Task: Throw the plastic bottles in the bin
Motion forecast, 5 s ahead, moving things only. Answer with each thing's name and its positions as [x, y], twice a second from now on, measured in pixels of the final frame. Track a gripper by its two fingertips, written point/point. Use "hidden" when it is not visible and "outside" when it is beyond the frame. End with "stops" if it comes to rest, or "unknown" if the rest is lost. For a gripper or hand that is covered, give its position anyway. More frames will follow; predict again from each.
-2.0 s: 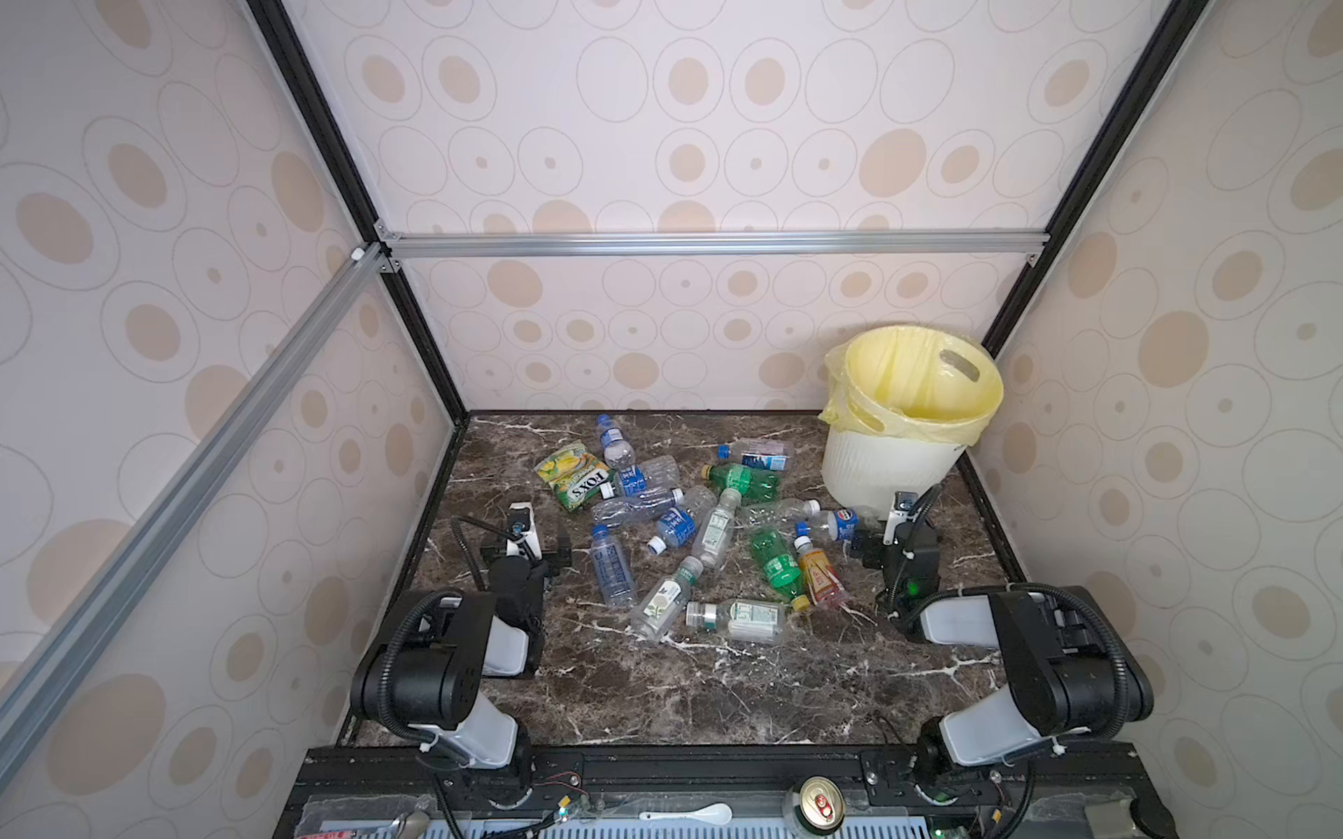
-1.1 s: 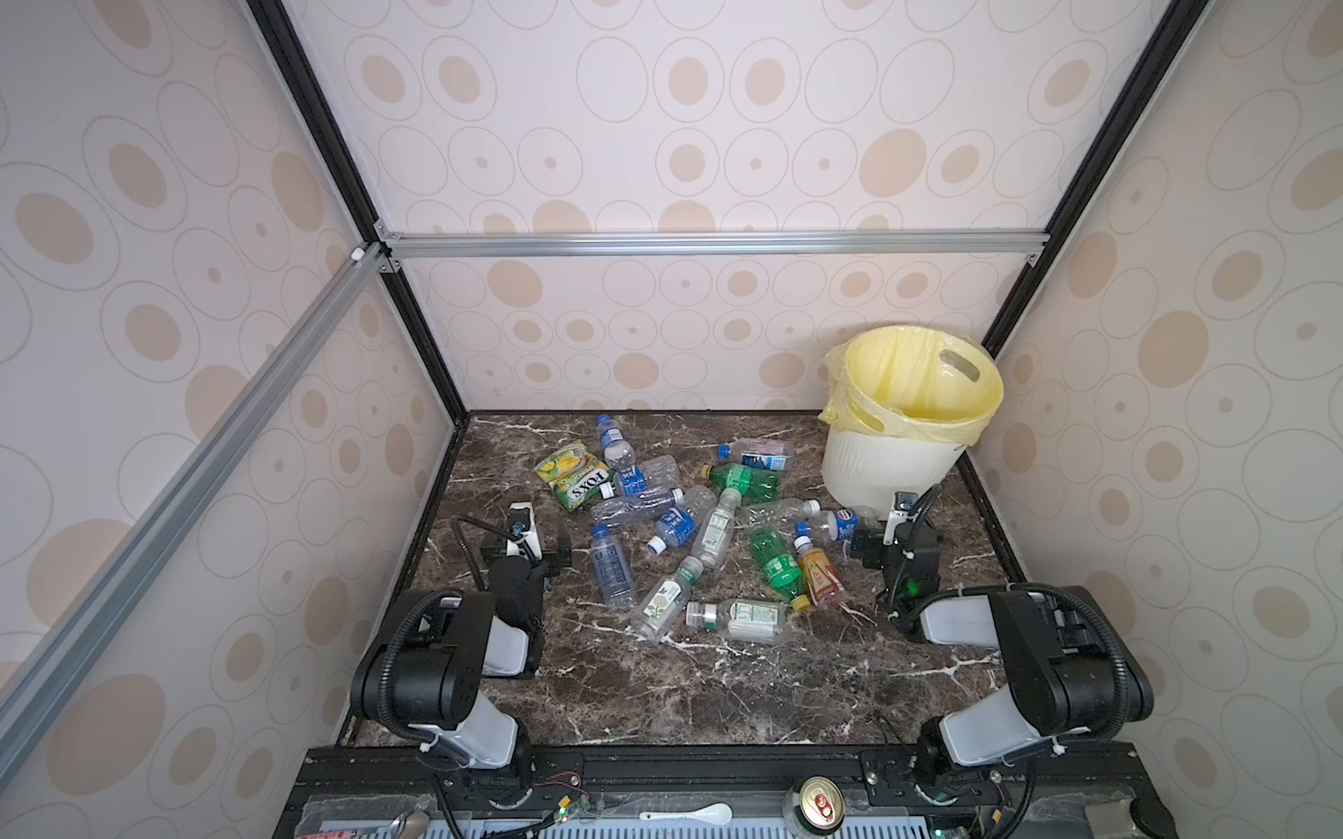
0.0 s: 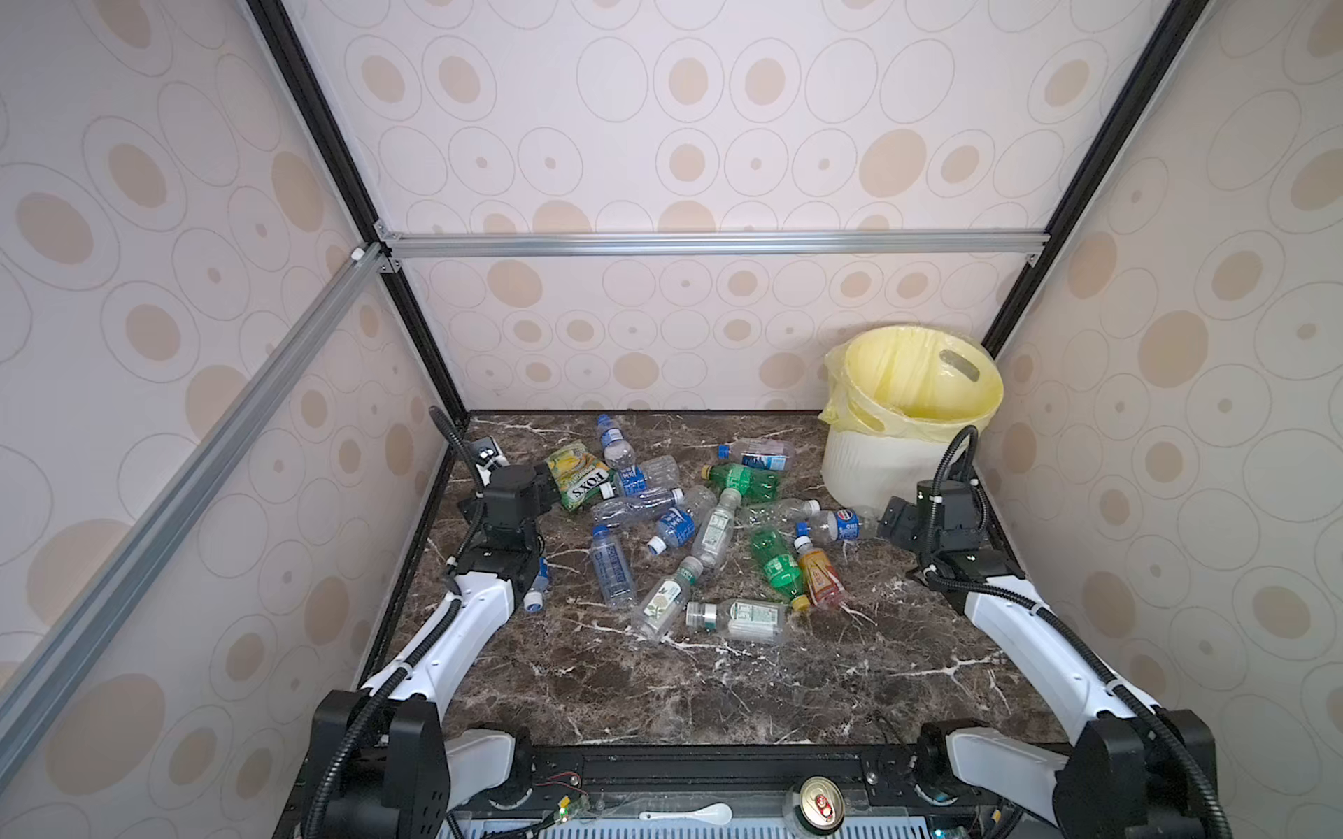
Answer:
amber tea bottle: [818, 573] [818, 573] [818, 573] [819, 572] [820, 565] [824, 518] [844, 392] [860, 292] hidden hidden hidden
left gripper: [499, 480]/[552, 470] [581, 464]/[623, 466] [653, 485]/[686, 503] [692, 481]/[719, 504] [711, 472]/[734, 497] [730, 449]/[743, 480] [759, 408]/[753, 448] [783, 376]/[762, 422] [784, 377]/[763, 423] [749, 390]/[743, 427] [634, 424]/[669, 434]
right gripper: [883, 514]/[930, 520] [842, 543]/[886, 543] [818, 571]/[862, 566] [806, 578]/[844, 574] [806, 567]/[837, 565] [810, 524]/[841, 519] [828, 419]/[859, 410] [849, 337]/[878, 322] [876, 344]/[900, 318] [865, 356]/[885, 323] [741, 417]/[747, 388]

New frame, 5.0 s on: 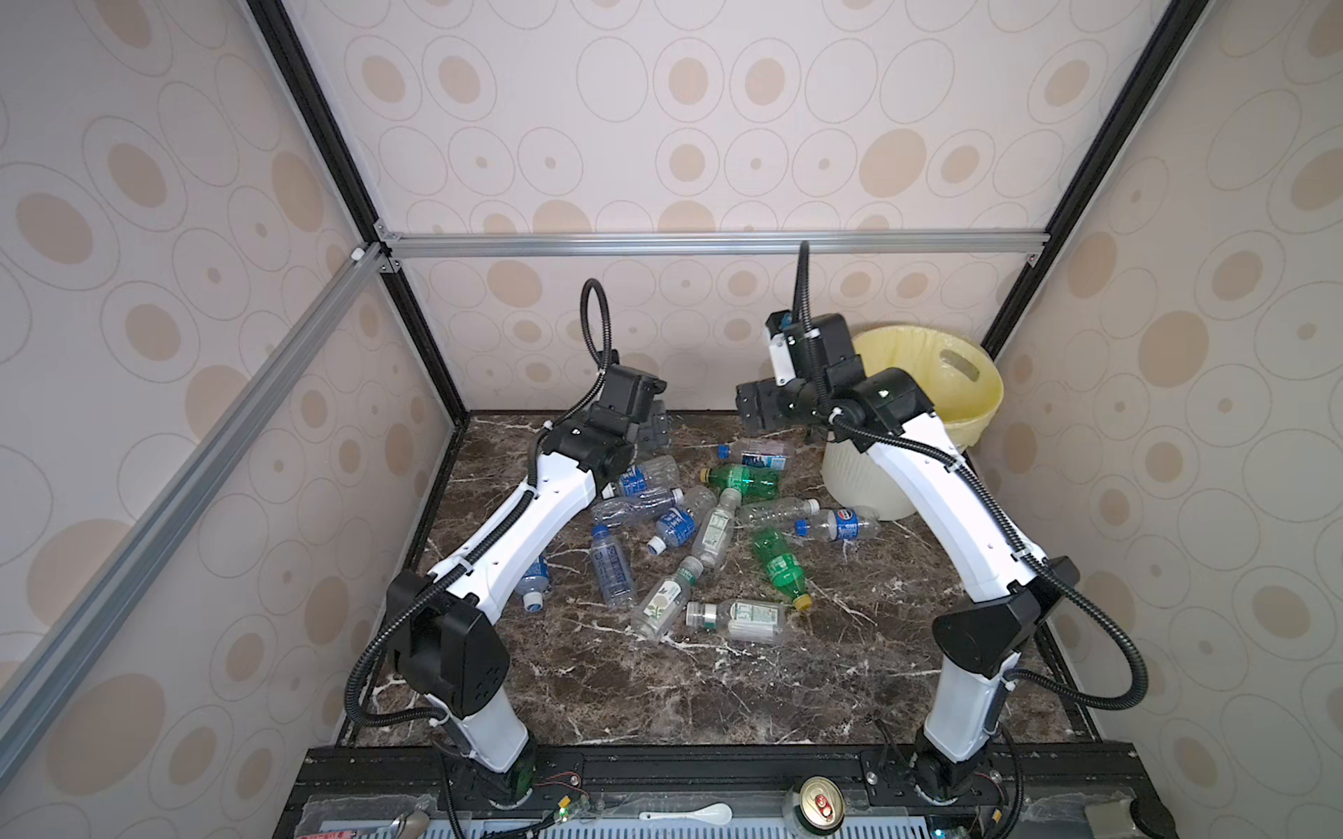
blue-label bottle with white cap: [529, 568] [529, 568] [529, 568] [532, 563] [548, 538] [574, 501] [642, 424] [703, 436] [715, 436] stops
left gripper: [634, 424]/[669, 434] [549, 497]/[593, 500] [525, 540]/[573, 538] [519, 551]/[566, 546] [534, 535]/[573, 527] [561, 506]/[594, 498] [638, 428]/[665, 437] [701, 430]/[720, 443] [715, 430]/[732, 443] stops
right gripper: [741, 417]/[747, 388] [701, 470]/[731, 452] [702, 490]/[734, 473] [699, 490]/[729, 473] [698, 475]/[725, 456] [700, 455]/[723, 433] [715, 412]/[726, 385] [709, 394]/[732, 365] [709, 398]/[734, 370] [711, 400]/[736, 375] [711, 401]/[733, 386]

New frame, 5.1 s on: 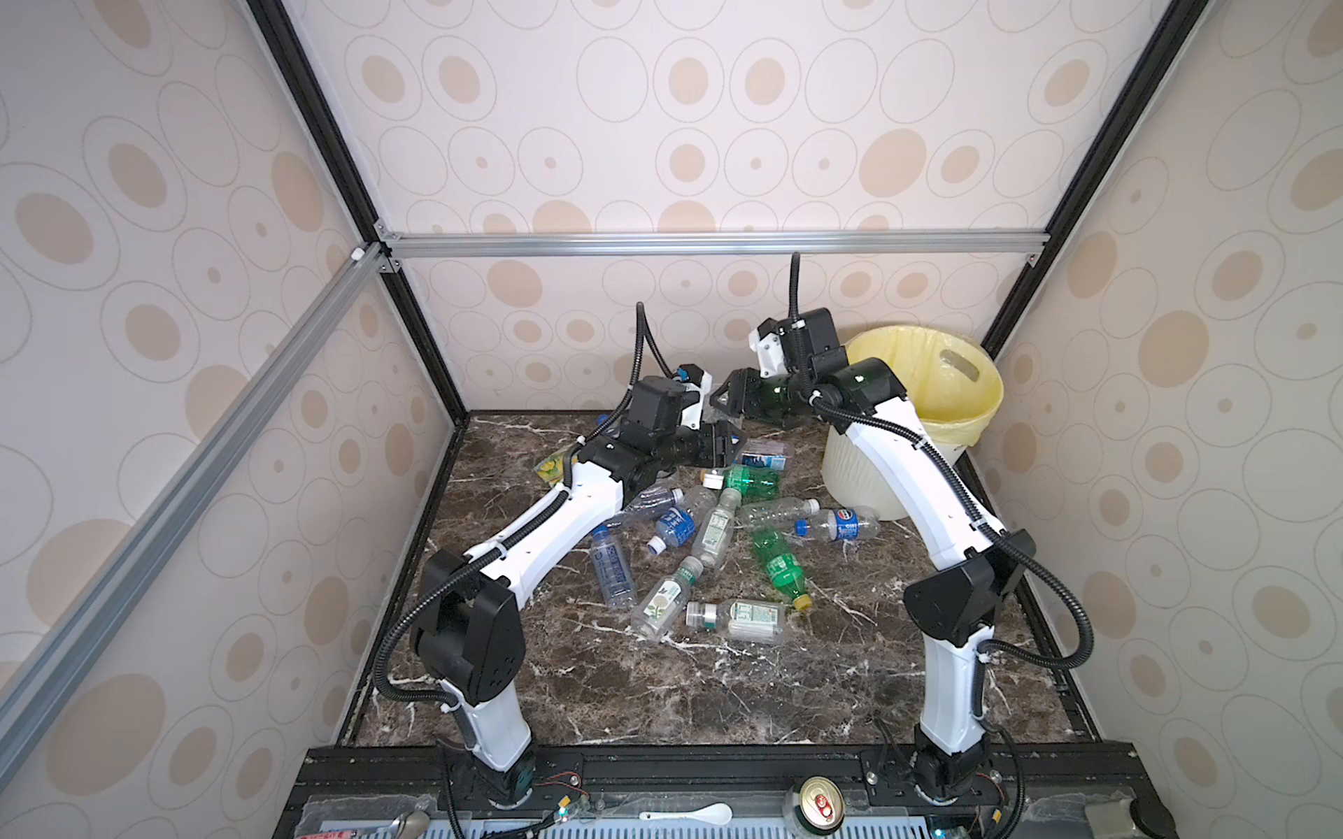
blue-label bottle with white cap: [720, 438] [739, 428] [785, 390] [902, 296] hidden hidden hidden hidden hidden hidden hidden
white bin with yellow liner: [904, 419] [904, 419] [904, 419] [904, 419] [904, 419] [904, 419] [906, 426] [910, 436] [899, 430] [880, 419] [867, 415]
left gripper: [722, 432]/[737, 449] [749, 422]/[741, 453] [760, 380]/[749, 417] [816, 363]/[793, 401] [817, 370]/[794, 406] [807, 374]/[787, 409] [781, 389]/[767, 425] [746, 413]/[738, 448] [731, 416]/[727, 453] [726, 418]/[727, 452] [705, 419]/[722, 446]
right gripper: [711, 401]/[732, 388] [730, 392]/[751, 380] [779, 361]/[802, 344] [894, 298]/[919, 271] [884, 322]/[905, 292] [853, 354]/[870, 323] [844, 371]/[858, 345] [840, 383]/[851, 369] [829, 382]/[837, 371] [807, 378]/[816, 365] [786, 376]/[797, 357]

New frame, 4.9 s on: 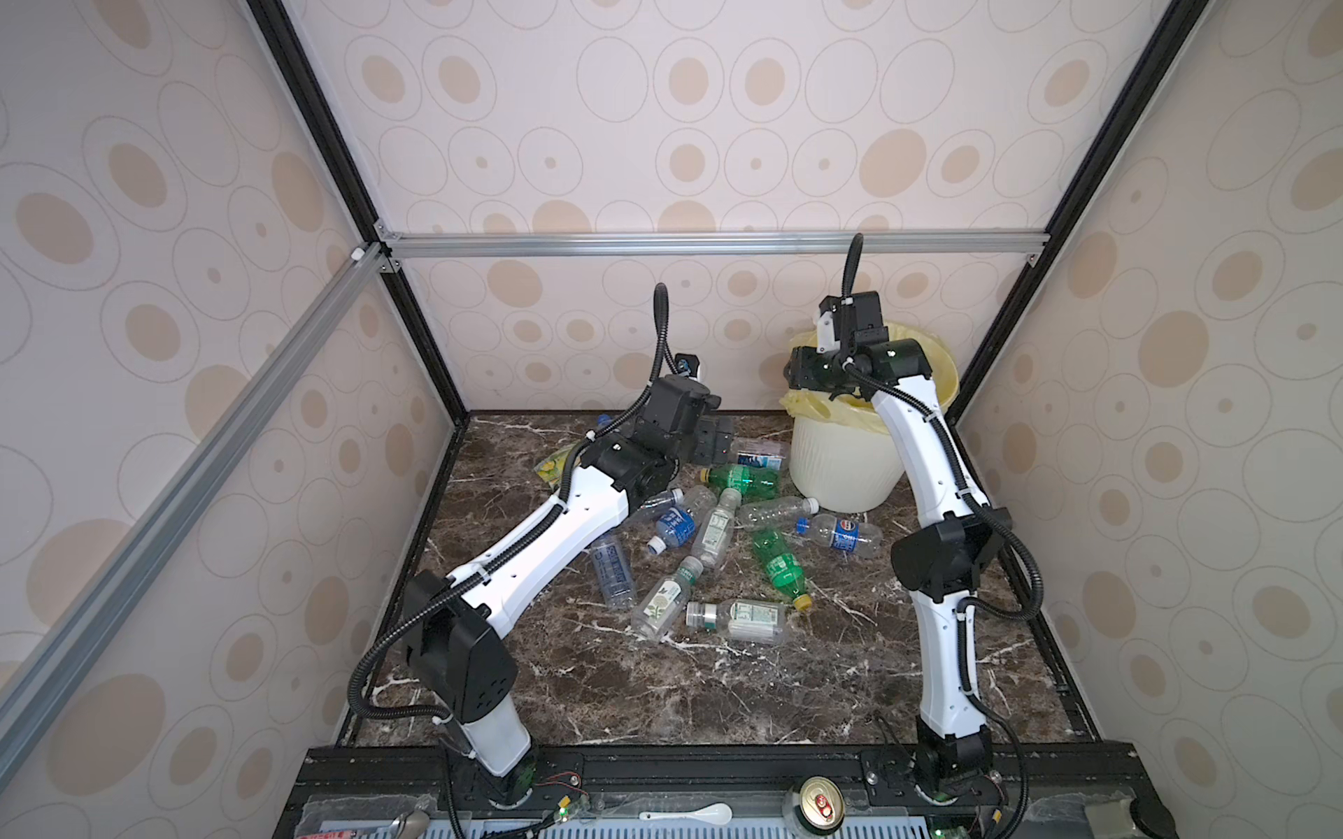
blue-label bottle with blue cap: [615, 445] hidden [615, 445] [615, 445] [615, 445] [617, 445] [619, 445] [621, 445] [629, 434] [662, 399] [706, 402]
left gripper: [713, 422]/[726, 453] [670, 408]/[700, 421] [616, 404]/[651, 408] [600, 417]/[638, 414] [600, 426]/[640, 424] [602, 432]/[638, 428] [606, 434]/[638, 432] [611, 440]/[640, 436] [619, 430]/[646, 429] [653, 399]/[679, 402] [699, 405]/[719, 412]
right gripper: [787, 380]/[797, 363] [774, 367]/[788, 340] [714, 402]/[721, 371] [675, 438]/[692, 412] [688, 447]/[703, 422] [699, 447]/[713, 419] [699, 449]/[713, 424] [701, 449]/[716, 424] [708, 438]/[723, 411] [725, 399]/[741, 370] [739, 377]/[760, 345]

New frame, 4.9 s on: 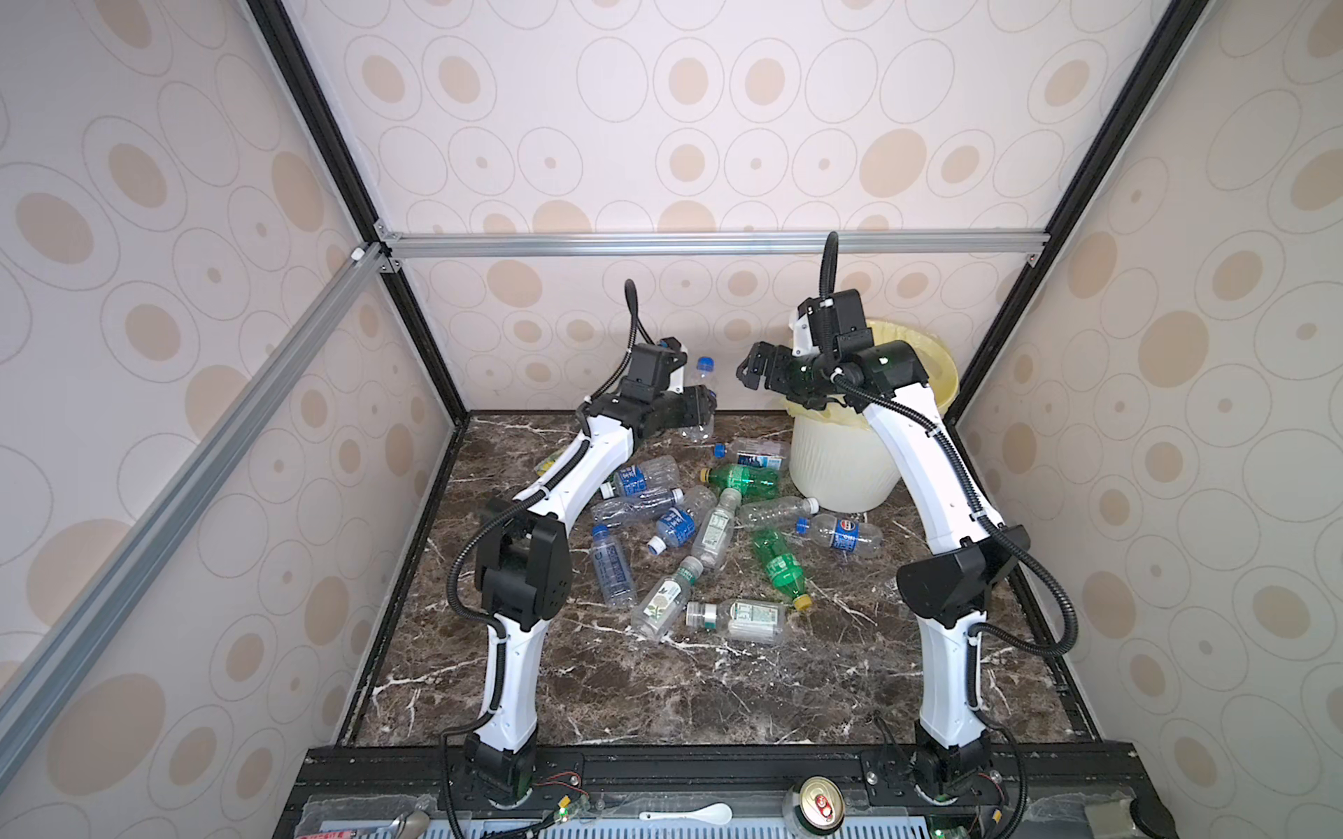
blue-label bottle with blue cap: [701, 401] [724, 407] [737, 408] [746, 406] [763, 398] [824, 362] [904, 325] hidden hidden hidden hidden
left gripper: [695, 401]/[716, 407] [716, 422]/[732, 432] [729, 423]/[743, 437] [739, 419]/[750, 436] [754, 406]/[758, 434] [785, 383]/[772, 419] [806, 359]/[789, 396] [768, 378]/[767, 416] [702, 431]/[719, 461] [632, 505]/[666, 522] [601, 556]/[644, 563]
right gripper: [739, 378]/[760, 346] [741, 373]/[764, 342] [744, 376]/[767, 346] [748, 377]/[768, 355] [764, 365]/[783, 350] [829, 322]/[848, 307] [902, 287]/[923, 271] [878, 311]/[899, 282] [819, 391]/[836, 355] [750, 504]/[763, 472] [723, 554]/[739, 526]

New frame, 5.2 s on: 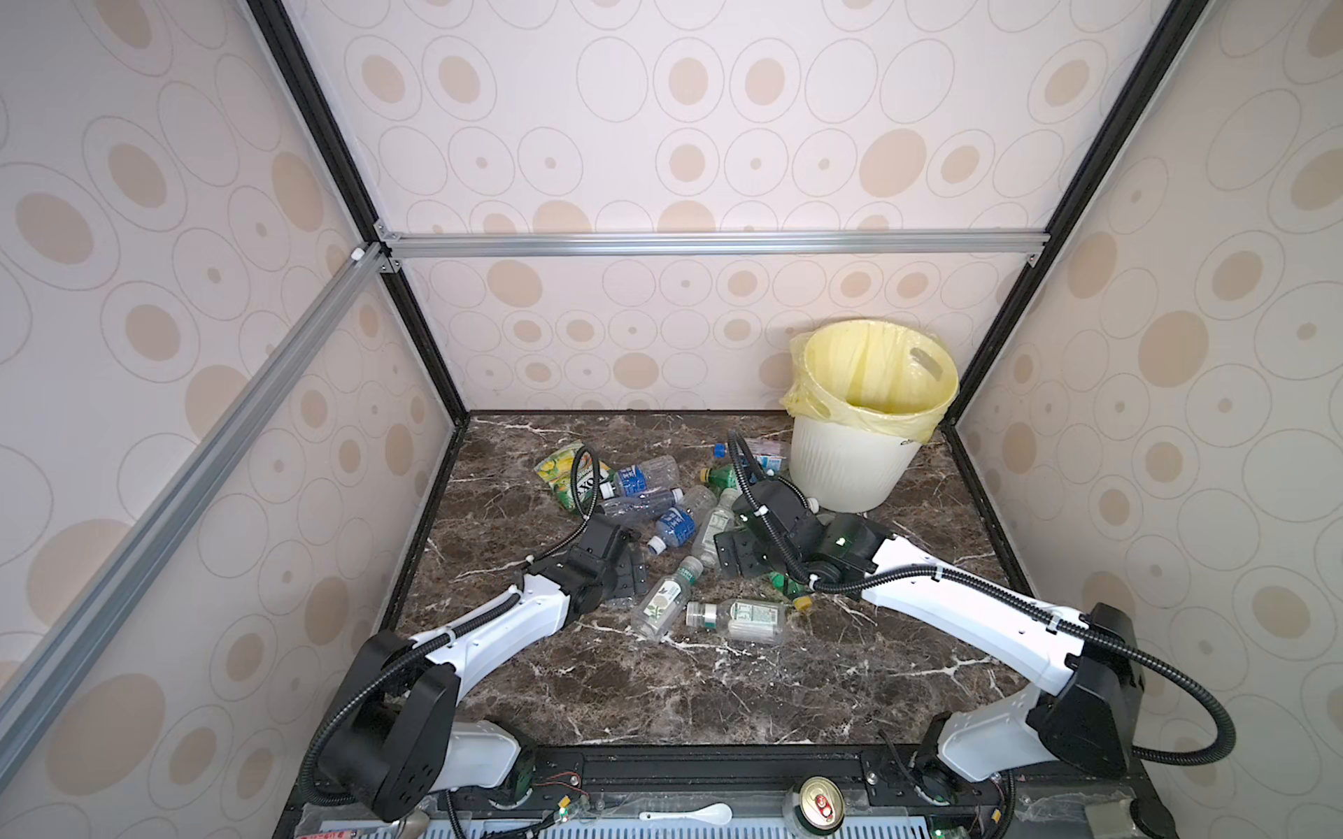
clear bottle with blue cap: [611, 568] [617, 566] [621, 535] [645, 511] [660, 503] [669, 504] [683, 503] [730, 470] [834, 365] [904, 300] hidden
left gripper: [594, 573]/[640, 577] [600, 577]/[638, 577] [606, 552]/[640, 554] [630, 531]/[664, 539] [645, 525]/[678, 535] [653, 526]/[684, 540] [671, 522]/[697, 546] [715, 504]/[701, 542] [742, 463]/[733, 500] [779, 445]/[762, 483] [766, 466]/[751, 503]
right gripper: [718, 562]/[737, 535] [732, 571]/[749, 543] [713, 545]/[728, 516] [702, 506]/[721, 476] [688, 493]/[710, 462] [674, 492]/[699, 465] [680, 486]/[703, 470] [721, 459]/[747, 447] [819, 378]/[848, 356] [872, 328]/[897, 286] [852, 350]/[871, 310]

